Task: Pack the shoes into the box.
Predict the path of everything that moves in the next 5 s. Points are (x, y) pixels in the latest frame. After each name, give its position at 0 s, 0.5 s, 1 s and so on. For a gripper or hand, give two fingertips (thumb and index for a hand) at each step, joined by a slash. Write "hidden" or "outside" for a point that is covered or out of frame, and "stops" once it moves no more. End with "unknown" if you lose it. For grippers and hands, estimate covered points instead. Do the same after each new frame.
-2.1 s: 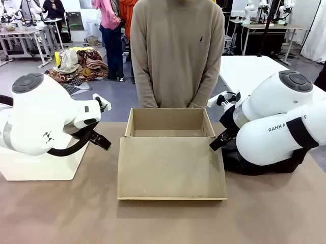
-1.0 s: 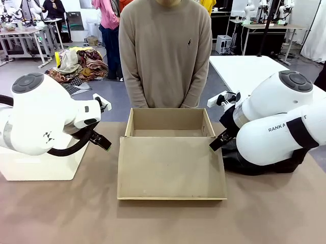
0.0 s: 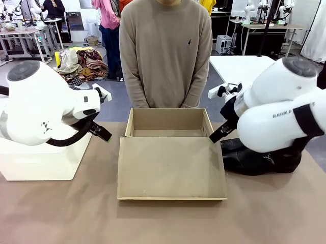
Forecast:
white tissue paper: (41, 130) (41, 130) (41, 130) (41, 130) (41, 130) (41, 130) (41, 130) (40, 129) (40, 128) (64, 109) (123, 60)
robot's left gripper: (109, 141)/(92, 131) (106, 124)/(88, 113) (101, 110)/(84, 97) (97, 102)/(83, 89) (86, 92)/(71, 80) (83, 90)/(70, 81) (86, 90)/(73, 80) stops
robot's right gripper: (229, 131)/(212, 142) (234, 111)/(215, 121) (239, 103)/(221, 113) (248, 95)/(235, 105) (263, 85)/(250, 95) (274, 80)/(261, 89) (275, 80)/(262, 89) (275, 80)/(262, 89) (274, 79)/(265, 90) (283, 76)/(286, 92) (285, 80)/(292, 97)

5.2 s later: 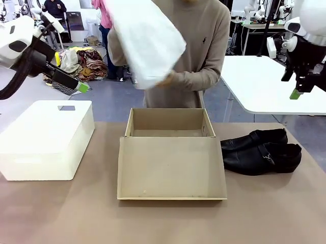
white tissue paper: (147, 41) (161, 64) (168, 105) (169, 139) (167, 141) (168, 138) (169, 141) (170, 147) (171, 151) stops
hand on the left: outside (124, 78)/(130, 87) (131, 84)/(131, 93) (138, 88)/(134, 96) (141, 82)/(140, 88) (150, 90)/(149, 97) (171, 124)/(168, 139) (178, 168)/(177, 178) (176, 186)/(177, 195) (177, 186)/(179, 196) (181, 168)/(177, 182)
hand on the right: (164, 76)/(156, 84) (189, 82)/(181, 89) (202, 115)/(203, 119) (193, 130)/(202, 137) (176, 98)/(181, 113) (172, 83)/(174, 92) (170, 86)/(167, 92) (172, 99)/(168, 105) (168, 101)/(166, 106) (165, 115)/(164, 123) (168, 122)/(169, 132)
robot's right gripper: (284, 82)/(291, 98) (285, 79)/(292, 95) (286, 87)/(288, 102) (281, 100)/(285, 114) (279, 106)/(284, 120) (279, 107)/(284, 120) (273, 115)/(277, 128) (271, 118)/(275, 131) (269, 120)/(272, 133) (265, 124)/(270, 137) (265, 126)/(271, 138)

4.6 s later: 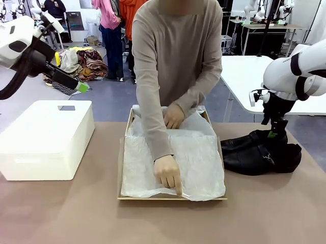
black leather shoe: (252, 141) (252, 141) (252, 141) (252, 141) (252, 141) (255, 138) (258, 127) (259, 110) (255, 103) (248, 103) (241, 102)
hand on the left: (178, 186)/(180, 195) (182, 163)/(177, 179) (152, 128)/(149, 136) (159, 115)/(158, 121) (163, 106)/(160, 113) (140, 83)/(134, 92) (137, 106)/(129, 112) outside outside outside outside
hand on the right: (165, 120)/(165, 128) (169, 123)/(170, 133) (174, 123)/(178, 134) (177, 111)/(176, 117) (178, 108)/(177, 113) (202, 95)/(205, 98) (212, 120)/(215, 124) outside outside outside outside
robot's right gripper: (265, 124)/(270, 137) (265, 126)/(271, 139) (265, 130)/(271, 140) (267, 134)/(269, 138) (268, 136)/(268, 136) (270, 133)/(270, 133) (274, 120)/(274, 121) (277, 104)/(277, 104) (267, 91)/(268, 91) (255, 93)/(255, 93) (256, 93)/(256, 94)

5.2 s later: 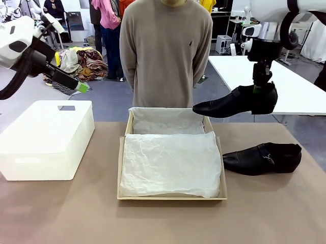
black leather shoe: (238, 102) (214, 103) (189, 105) (178, 110) (171, 116) (171, 121) (171, 126) (172, 132) (174, 136) stops
robot's right gripper: (255, 94)/(256, 94) (233, 97)/(233, 97) (208, 97)/(208, 98) (195, 103)/(195, 104) (190, 109)/(190, 109) (189, 114)/(189, 115) (189, 120)/(189, 120) (188, 123)/(188, 124) (188, 118)/(188, 123) (190, 109)/(190, 118) (189, 109)/(190, 118)

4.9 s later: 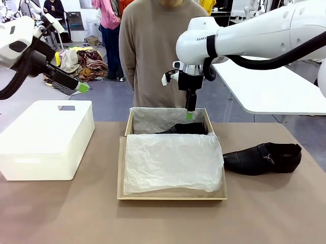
black leather shoe: (174, 136) (174, 136) (174, 136) (174, 136) (174, 136) (174, 132) (168, 128) (164, 125) (164, 126) stops
hand on the left: outside outside outside outside (129, 118)/(126, 122) (148, 103)/(143, 109) (151, 109)/(150, 118) (154, 116)/(156, 126) (155, 120)/(158, 129) (155, 118)/(156, 126) (154, 114)/(148, 120)
hand on the right: outside outside outside (201, 88)/(201, 94) (187, 128)/(187, 135) (185, 130)/(184, 138) (176, 121)/(178, 133) (170, 116)/(172, 130) (169, 121)/(172, 129) (167, 122)/(171, 127) (176, 113)/(169, 131)
robot's right gripper: (189, 109)/(190, 118) (195, 100)/(195, 109) (224, 81)/(228, 91) (256, 85)/(261, 97) (260, 96)/(265, 108) (260, 95)/(266, 107) (261, 96)/(267, 108) (276, 106)/(282, 118) (283, 119)/(291, 132) (282, 126)/(290, 139) (282, 126)/(290, 139)

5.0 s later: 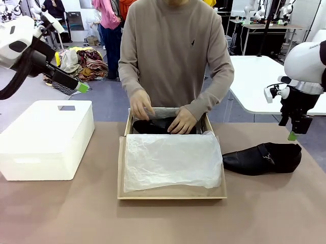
white tissue paper: (172, 149) (171, 144) (170, 139) (172, 152) stops
black leather shoe: (263, 160) (263, 160) (263, 160) (263, 160) (263, 160) (263, 160) (264, 163) (261, 160) (262, 145) (262, 129) (262, 114)
hand on the left: (154, 114)/(148, 120) (146, 99)/(142, 106) (138, 84)/(135, 91) (144, 110)/(139, 114) (162, 121)/(158, 129) (161, 124)/(150, 134) (159, 80)/(157, 92) (169, 99)/(166, 103) outside outside outside
hand on the right: (176, 113)/(169, 131) (185, 107)/(179, 118) (193, 101)/(189, 106) (197, 123)/(208, 120) (174, 121)/(177, 133) (173, 128)/(181, 136) (187, 91)/(192, 103) (209, 117)/(211, 122) outside outside outside
robot's right gripper: (282, 126)/(290, 139) (281, 129)/(288, 142) (278, 134)/(285, 147) (275, 136)/(283, 149) (274, 139)/(282, 153) (273, 144)/(281, 156) (274, 150)/(278, 155) (277, 152)/(277, 153) (277, 144)/(277, 144) (279, 130)/(279, 130) (282, 115)/(282, 115)

